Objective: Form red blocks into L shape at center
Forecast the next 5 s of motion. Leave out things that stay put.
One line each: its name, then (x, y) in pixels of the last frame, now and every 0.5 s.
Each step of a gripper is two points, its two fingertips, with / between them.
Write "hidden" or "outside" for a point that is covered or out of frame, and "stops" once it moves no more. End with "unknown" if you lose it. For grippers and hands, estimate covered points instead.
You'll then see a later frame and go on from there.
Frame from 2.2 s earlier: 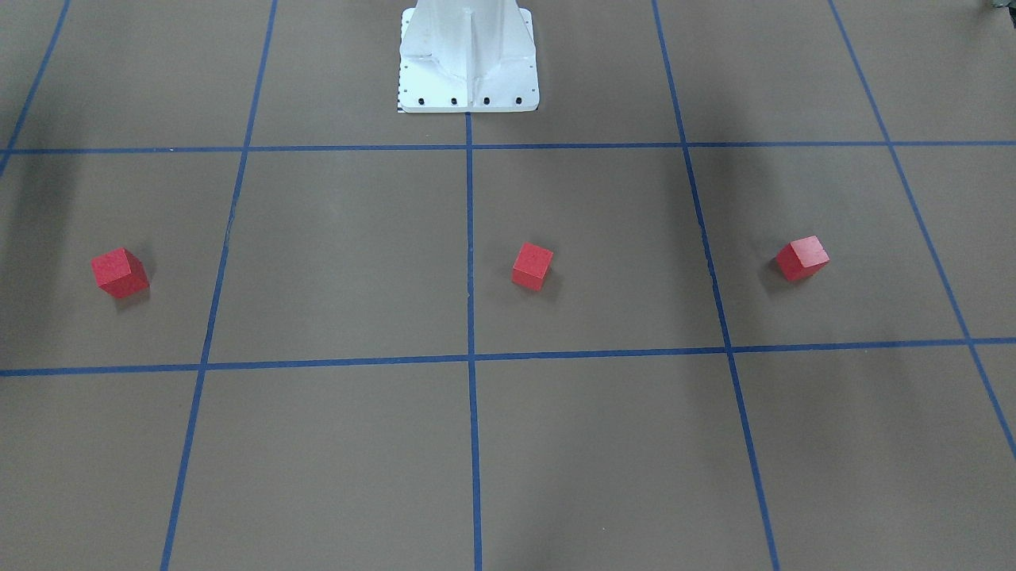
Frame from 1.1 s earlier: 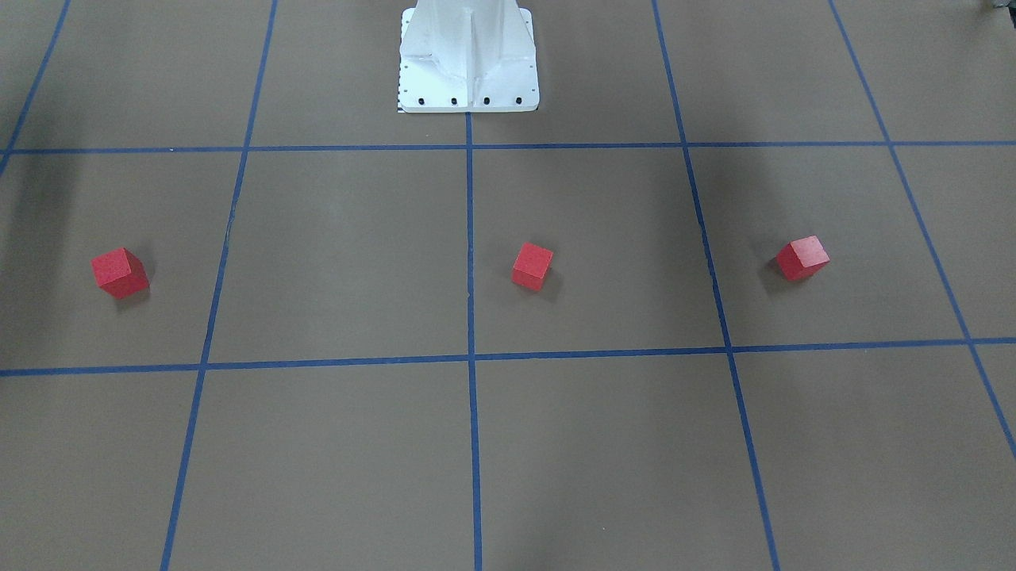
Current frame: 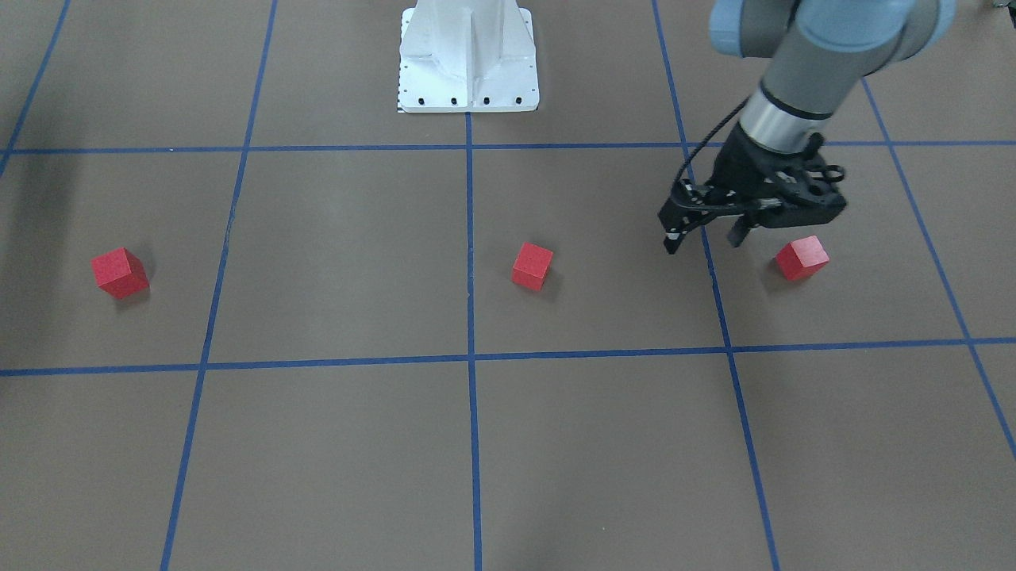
red block: (532, 266) (532, 266) (532, 266) (532, 266) (532, 266) (532, 266) (531, 267) (505, 278) (482, 288) (478, 295) (475, 303)
robot's left gripper: (708, 244)/(649, 250) (597, 255)/(537, 249) (577, 272)/(519, 257) (564, 274)/(509, 258) (556, 277)/(503, 260) (553, 273)/(502, 257) (550, 274)/(509, 261) (532, 273)/(502, 264) (495, 292)/(463, 287) (489, 302)/(456, 299) (490, 305)/(458, 303)

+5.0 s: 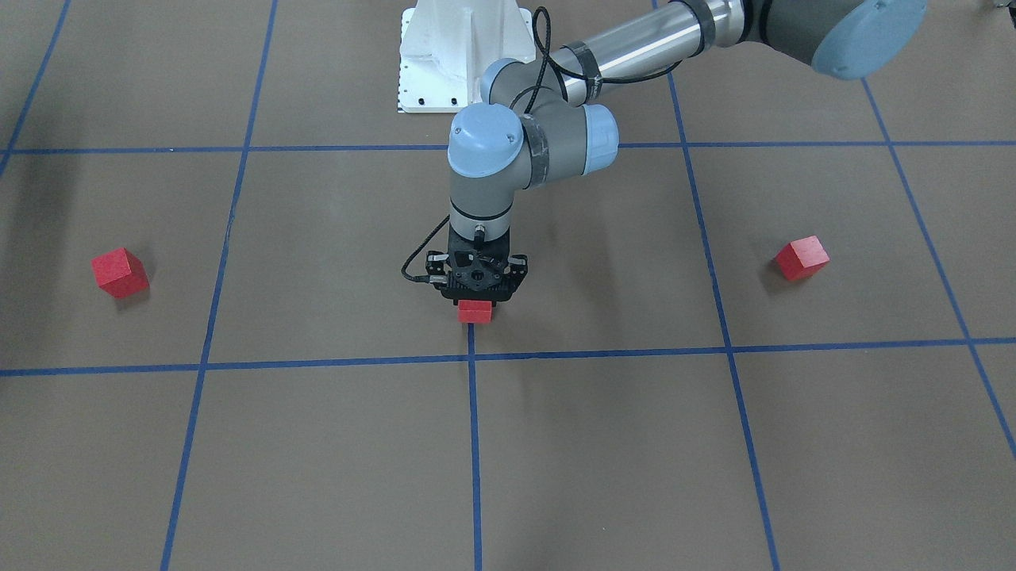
red block: (119, 273) (119, 273) (119, 273) (119, 273) (119, 273) (119, 273) (119, 273) (120, 272) (126, 268) (132, 264) (188, 255)
robot's left gripper: (490, 305)/(458, 303) (490, 306)/(450, 304) (499, 308)/(440, 304) (564, 306)/(499, 305) (688, 283)/(622, 283) (706, 281)/(641, 282) (708, 282)/(644, 283) (709, 283)/(645, 284) (709, 283)/(645, 284) (709, 282)/(645, 283) (734, 283)/(669, 284)
robot's right gripper: outside outside outside outside (72, 245)/(6, 271) (118, 243)/(57, 269) (129, 252)/(70, 276) (145, 253)/(89, 276) (155, 260)/(112, 278) (151, 260)/(118, 273) (180, 249)/(145, 263)

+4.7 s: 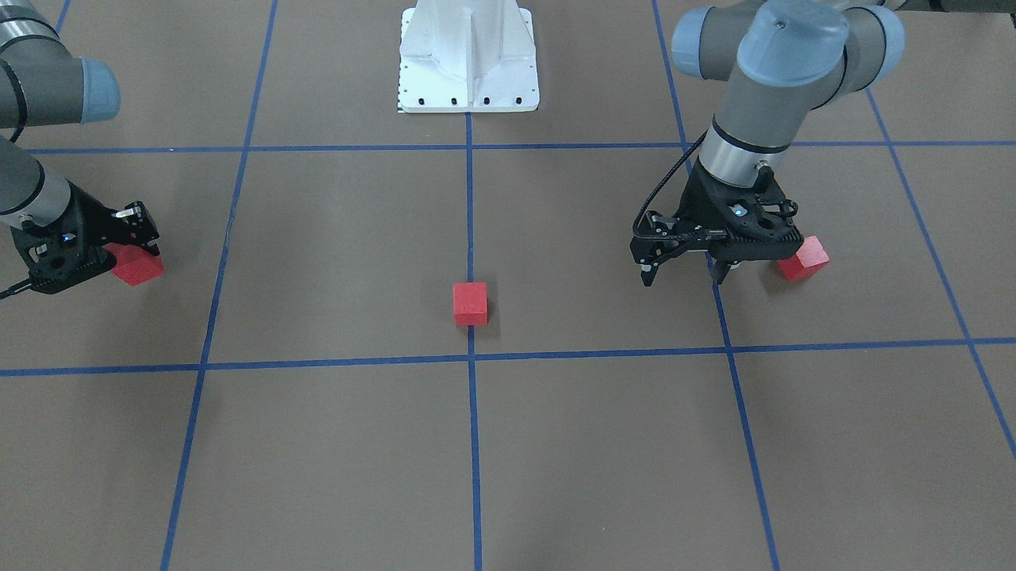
red block: (135, 262) (241, 248) (347, 234) (428, 228) (448, 243) (468, 258) (470, 267) (468, 272) stops
robot's left gripper: (713, 282)/(649, 283) (776, 285)/(711, 284) (878, 285)/(810, 283) (903, 286)/(834, 285) stops
robot's right gripper: (155, 254)/(122, 268) (249, 241)/(214, 253) (410, 218)/(376, 224) (480, 232)/(448, 236) (494, 245)/(463, 248) (489, 257)/(458, 259) (487, 265)/(457, 267) (485, 270)/(454, 272) stops

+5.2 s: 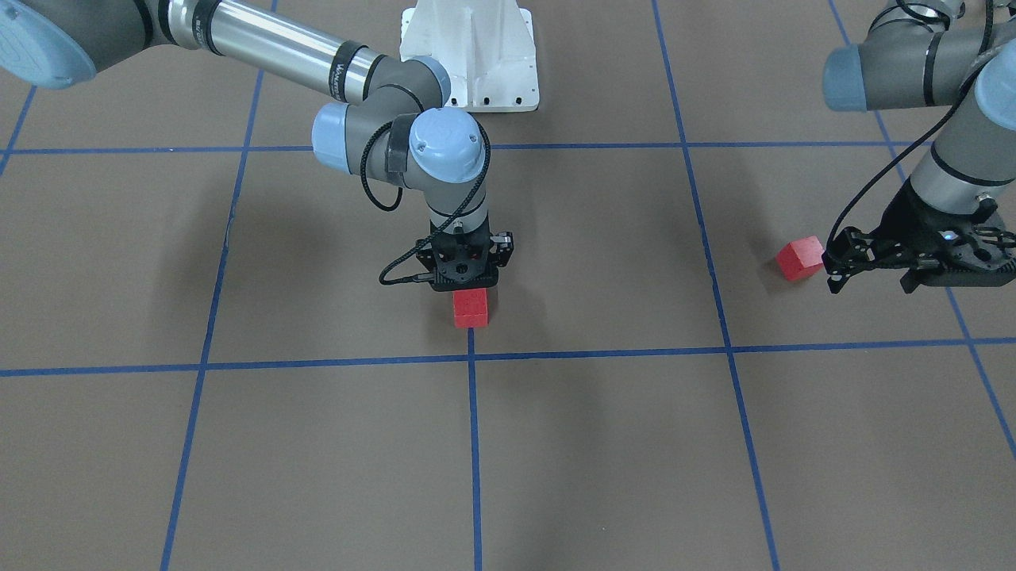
robot's left gripper: (902, 288)/(834, 288) (902, 289)/(835, 289) (902, 289)/(835, 289) (902, 289)/(835, 289) (906, 278)/(840, 279) (899, 264)/(842, 267) (846, 255)/(794, 261) (832, 252)/(781, 257) (833, 255)/(783, 262) (832, 264)/(783, 270) (820, 262)/(791, 265)
robot's right gripper: (485, 276)/(455, 279) (484, 278)/(453, 280) (496, 274)/(442, 279) (504, 271)/(448, 276) (491, 257)/(429, 261) (427, 257)/(360, 262) (397, 254)/(329, 260) stops

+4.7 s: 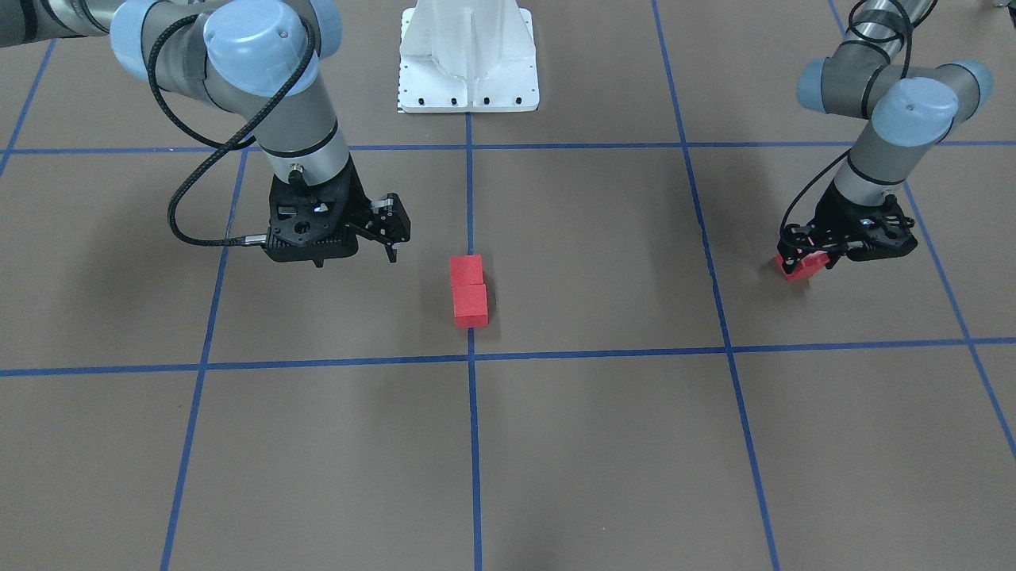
red block: (802, 259) (802, 248) (750, 257) (693, 266) (639, 277) (596, 292) (552, 307) (526, 312) (516, 306) (509, 303) (507, 303)
robot's left gripper: (827, 265)/(784, 270) (820, 255)/(790, 260) (798, 268)/(768, 279) (730, 275)/(710, 298) (624, 266)/(614, 296) (564, 301)/(559, 334) (545, 302)/(543, 334) (538, 298)/(541, 329) (525, 290)/(528, 321) (519, 286)/(521, 317) (516, 285)/(518, 316)
robot's right gripper: (391, 258)/(325, 263) (391, 258)/(324, 263) (335, 269)/(265, 277) (282, 265)/(212, 284) (258, 262)/(188, 283) stops

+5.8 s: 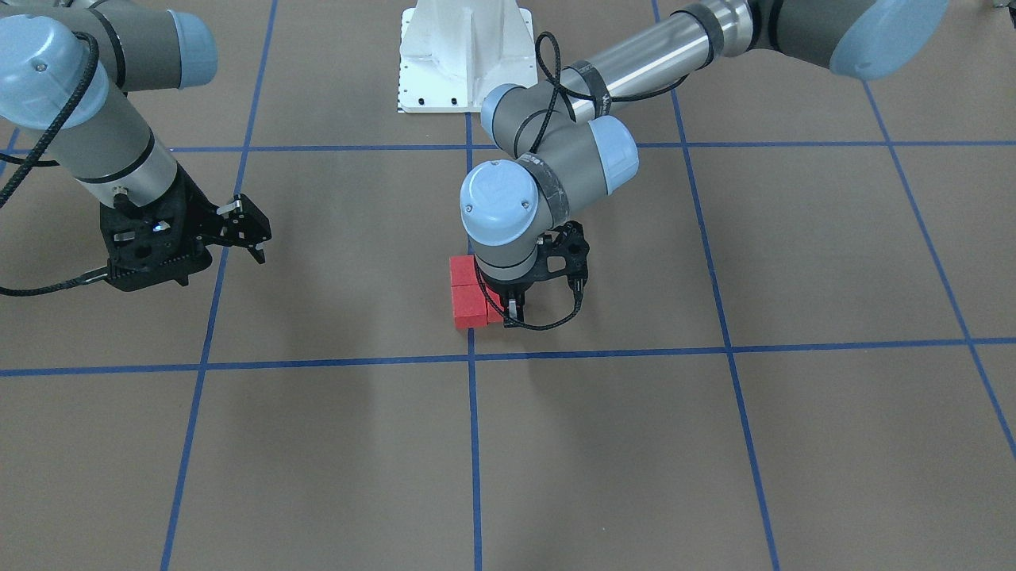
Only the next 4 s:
robot's left gripper: (513, 287)/(515, 318) (511, 286)/(513, 317) (511, 285)/(513, 318) (511, 280)/(513, 321) (521, 278)/(525, 332) (566, 287)/(560, 344) (676, 294)/(648, 343) (834, 292)/(781, 324) (1000, 282)/(929, 295)
robot's right gripper: (260, 259)/(191, 280) (261, 259)/(191, 280) (261, 260)/(192, 280) (261, 260)/(191, 281) (262, 259)/(192, 279) (243, 265)/(170, 285) (208, 283)/(131, 299) (161, 302)/(79, 313) (41, 307)/outside

